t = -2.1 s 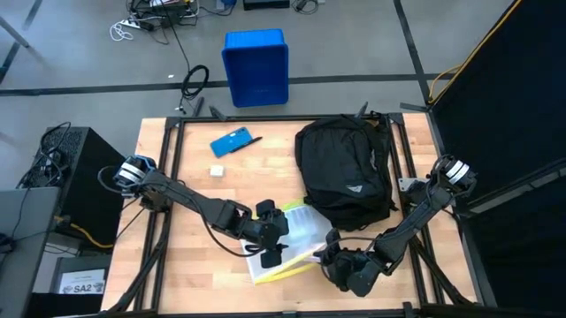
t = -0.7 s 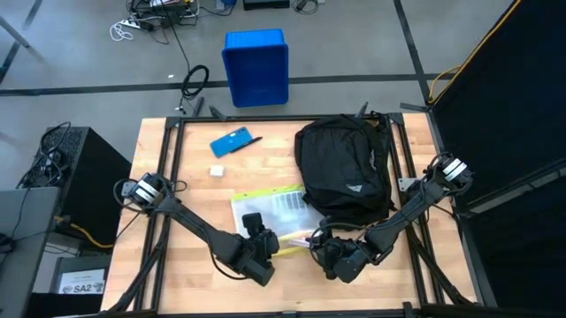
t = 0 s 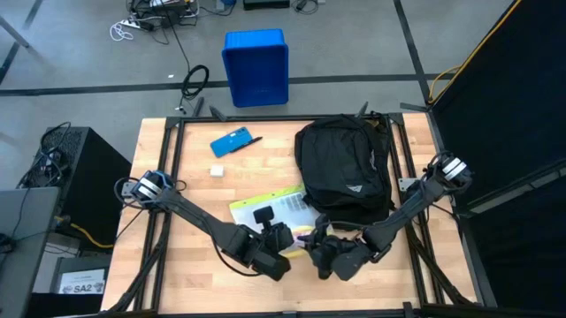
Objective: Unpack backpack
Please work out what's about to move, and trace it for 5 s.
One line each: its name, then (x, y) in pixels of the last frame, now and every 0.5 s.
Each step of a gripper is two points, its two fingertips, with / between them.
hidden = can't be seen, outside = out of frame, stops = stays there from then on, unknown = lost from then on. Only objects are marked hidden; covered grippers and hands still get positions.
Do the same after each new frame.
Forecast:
clear pouch with yellow trim: (279, 224) (279, 224) (279, 224) (279, 224) (279, 223) (279, 224) (280, 224) (280, 223) (279, 227) (277, 231) (278, 236)
pale pink sticky note pad: (299, 238) (297, 234) (295, 231) (295, 231) (295, 230) (295, 230) (290, 225) (285, 224) (283, 226) (280, 229) (278, 231)
robot's left gripper: (288, 232)/(288, 232) (291, 230)/(291, 230) (266, 240)/(266, 242) (259, 253)/(259, 257) (259, 238)/(261, 252) (268, 243)/(268, 244) (285, 246)/(285, 246) (282, 246)/(282, 246) (279, 246)/(279, 246) (268, 253)/(268, 254) (268, 258)/(268, 267)
robot's right gripper: (298, 243)/(298, 241) (299, 224)/(298, 221) (300, 221)/(299, 219) (299, 220)/(299, 218) (300, 221)/(300, 219) (300, 221)/(300, 218) (297, 219)/(297, 217) (298, 223)/(297, 217) (307, 244)/(303, 233) (309, 260)/(305, 250) (308, 260)/(305, 249)

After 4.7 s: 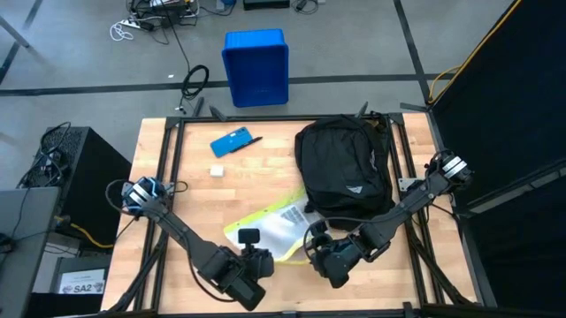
clear pouch with yellow trim: (277, 232) (278, 238) (279, 243) stops
black pen: (246, 145) (246, 145) (246, 145) (246, 145) (246, 145) (246, 147) (247, 152) hidden hidden hidden (279, 203)
robot's left gripper: (266, 257)/(266, 259) (266, 250)/(267, 268) (263, 204)/(265, 222) (255, 152)/(259, 165) (247, 137)/(251, 148) (258, 140)/(261, 150) (253, 152)/(254, 155) (254, 163)/(254, 163) (258, 174)/(258, 174) (267, 201)/(267, 201) (272, 205)/(272, 205)
robot's right gripper: (310, 261)/(306, 251) (308, 259)/(305, 249) (308, 257)/(304, 247) (300, 241)/(298, 232) (297, 224)/(296, 216) (296, 222)/(294, 215) (295, 223)/(294, 215) (296, 224)/(294, 216) (297, 226)/(295, 220) (284, 214)/(284, 208) (279, 213)/(278, 206)

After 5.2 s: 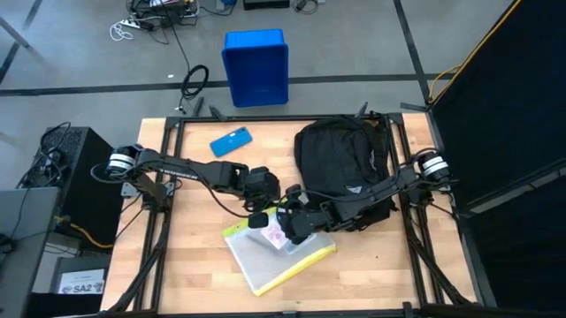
pale pink sticky note pad: (276, 234) (276, 234) (273, 236) (268, 239) (267, 240) (267, 240) (267, 240) (267, 240) (267, 240) (267, 240) (263, 235)
black pen: (279, 203) (281, 199) (286, 188) (290, 181) hidden hidden (288, 186) (292, 186) (298, 205) (304, 253) (297, 258)
robot's left gripper: (273, 205)/(273, 205) (275, 209)/(275, 209) (270, 197)/(270, 197) (271, 190)/(271, 191) (271, 187)/(271, 188) (274, 185)/(275, 193) (275, 183)/(276, 195) stops
robot's right gripper: (277, 211)/(276, 205) (276, 200)/(276, 195) (280, 200)/(279, 195) (291, 189)/(292, 185) (292, 183)/(293, 179) (290, 188)/(293, 180) (291, 189)/(293, 183) (291, 184)/(291, 184) (309, 213)/(309, 213) (313, 270)/(313, 270) (310, 257)/(310, 257)

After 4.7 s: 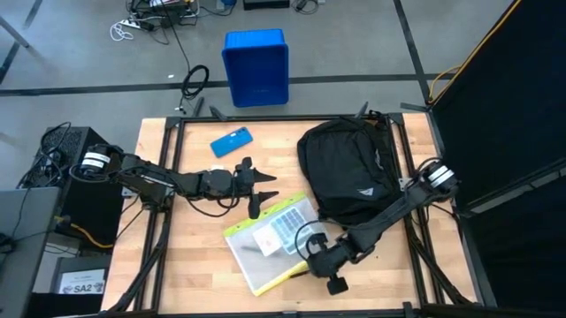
clear pouch with yellow trim: (279, 244) (271, 234) (268, 227) stops
pale pink sticky note pad: (267, 240) (260, 232) (257, 226) stops
black pen: (306, 272) (291, 248) (283, 234) (282, 231) hidden hidden hidden hidden hidden hidden hidden
small white eraser: (217, 171) (217, 171) (217, 171) (217, 171) (217, 171) (217, 171) hidden (211, 167) (210, 174) hidden (278, 201)
robot's left gripper: (277, 179)/(280, 191) (277, 181)/(279, 192) (277, 181)/(279, 193) (277, 181)/(279, 193) (255, 168)/(260, 178) (226, 157)/(230, 167) (219, 158)/(222, 170) (214, 165)/(216, 177) (216, 173)/(217, 178) (257, 186)/(256, 193) (288, 205)/(284, 213)
robot's right gripper: (314, 270)/(314, 270) (303, 246)/(303, 246) (295, 224)/(295, 221) (299, 230)/(299, 218) (311, 250)/(308, 239) (309, 245)/(306, 237) (308, 243)/(305, 235) (310, 243)/(307, 235) (311, 243)/(308, 235) (310, 236)/(309, 229) (296, 220)/(296, 212)

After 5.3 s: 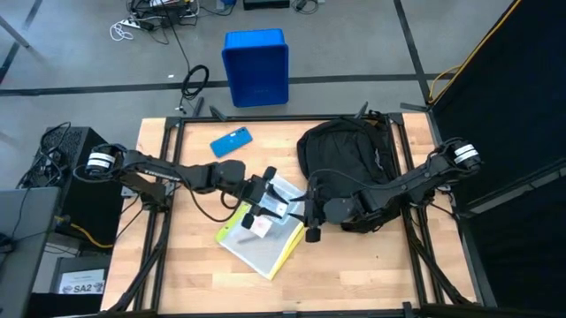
small white eraser: (281, 208) (286, 202) (288, 204) (295, 219) (306, 245) (300, 234) (294, 224) (290, 219) stops
robot's left gripper: (288, 206)/(285, 214) (292, 197)/(290, 205) (294, 199)/(292, 207) (286, 188)/(281, 211) (289, 188)/(286, 212) (290, 194)/(288, 217) (291, 197)/(290, 219) (286, 185)/(287, 208) (245, 136)/(256, 153) (226, 130)/(238, 142) (225, 134)/(235, 147)
robot's right gripper: (289, 213)/(290, 203) (278, 212)/(280, 195) (280, 208)/(281, 198) (294, 221)/(293, 211) (304, 250)/(302, 242) (289, 231)/(289, 223) (285, 218)/(287, 206) (296, 227)/(296, 212) (305, 216)/(306, 205) stops

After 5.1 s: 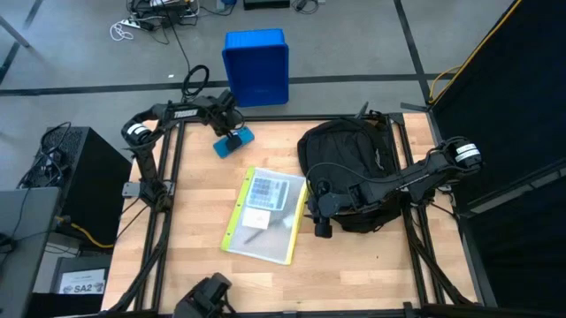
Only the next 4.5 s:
blue smartphone: (233, 142) (233, 153) (236, 158) (237, 159) (238, 158) (239, 155) (243, 151) (243, 151) (239, 149) (237, 148)
robot's left gripper: (227, 135)/(236, 148) (227, 147)/(234, 161) (236, 146)/(243, 160) (236, 146)/(239, 163) (232, 151)/(235, 168) (234, 154)/(236, 167) (244, 151)/(244, 152) (242, 141)/(243, 147) (230, 144)/(233, 158) (228, 137)/(231, 152)

